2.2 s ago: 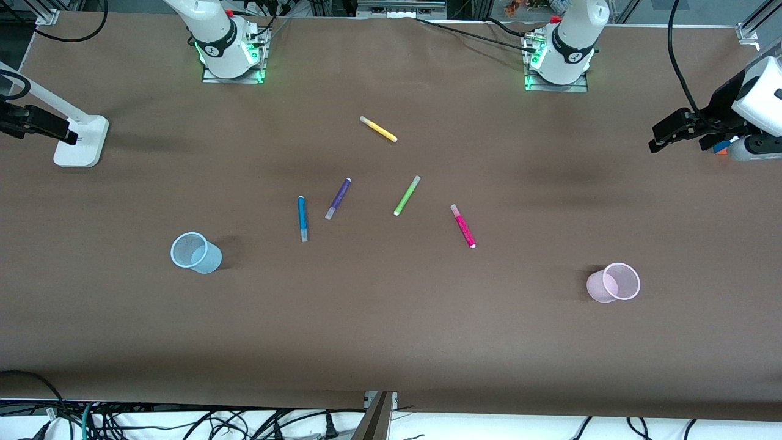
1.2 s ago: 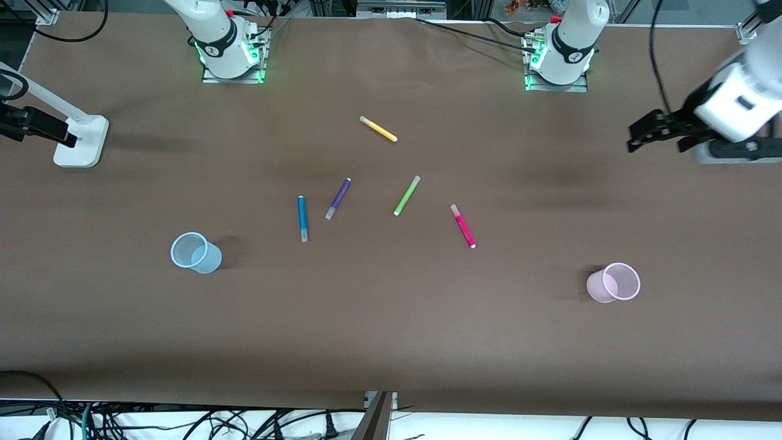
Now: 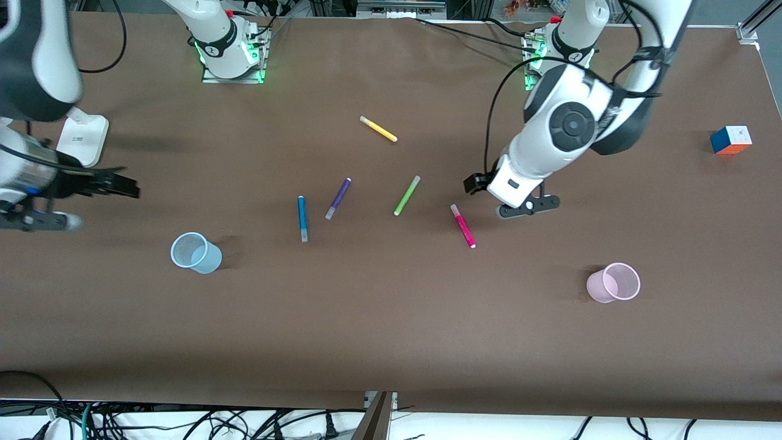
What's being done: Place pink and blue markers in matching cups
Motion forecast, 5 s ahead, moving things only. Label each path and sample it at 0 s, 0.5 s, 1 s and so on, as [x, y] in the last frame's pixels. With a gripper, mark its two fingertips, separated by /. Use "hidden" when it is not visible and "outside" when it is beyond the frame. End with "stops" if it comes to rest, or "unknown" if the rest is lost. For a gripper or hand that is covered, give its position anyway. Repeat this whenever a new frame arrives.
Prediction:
blue marker: [303, 219] [303, 219] [303, 219] [303, 219] [303, 219] [303, 219] [284, 222] [252, 227] [220, 232] [210, 242] [199, 254]
pink marker: [463, 226] [463, 226] [463, 226] [463, 226] [463, 226] [464, 226] [477, 228] [498, 230] [520, 233] [571, 249] [598, 254]
robot's left gripper: [472, 190]/[507, 184] [453, 200]/[483, 189] [435, 201]/[462, 190] [445, 206]/[460, 200] [448, 208]/[460, 203] [449, 209]/[457, 206] [451, 209]/[456, 207] [460, 208]/[465, 206] [499, 212]/[505, 209] [550, 227]/[555, 222] [588, 241]/[589, 234]
robot's right gripper: [94, 193]/[137, 194] [166, 229]/[206, 225] [226, 243]/[263, 240] [264, 243]/[298, 240] [282, 239]/[314, 235] [287, 238]/[310, 235] [298, 238]/[303, 237] [274, 255]/[280, 253] [226, 255]/[232, 252] [220, 257]/[225, 253] [208, 265]/[212, 259]

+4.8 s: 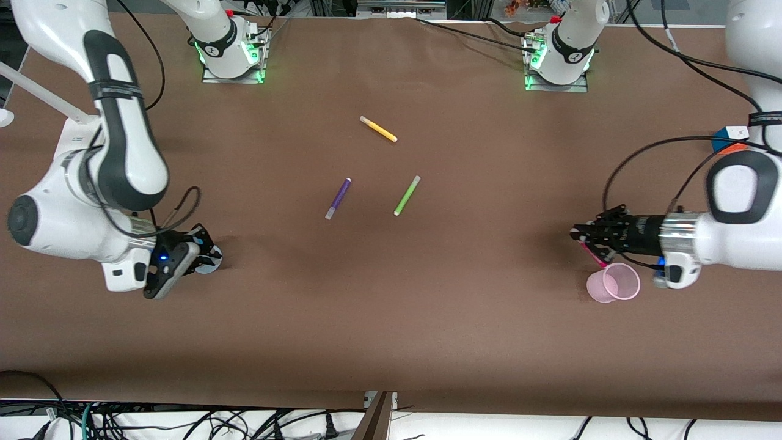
blue marker: [204, 253] [193, 256] [188, 257] [188, 255] [190, 252] stops
pink marker: [591, 252] [606, 258] [610, 266] [612, 281] stops
robot's left gripper: [572, 235]/[575, 229] [599, 252]/[599, 246] [604, 261]/[603, 255] [614, 267]/[612, 252] [627, 271]/[623, 240] [612, 245]/[631, 223] [642, 229]/[676, 214] [656, 202]/[697, 196] [646, 173]/[695, 174] [640, 146]/[689, 153] [643, 149]/[692, 156]
robot's right gripper: [213, 262]/[217, 257] [202, 266]/[205, 260] [194, 270]/[197, 263] [193, 264]/[195, 257] [191, 254]/[192, 247] [180, 262]/[185, 235] [163, 269]/[176, 239] [134, 253]/[159, 240] [100, 221]/[139, 219] [85, 170]/[130, 170] [59, 143]/[106, 145]

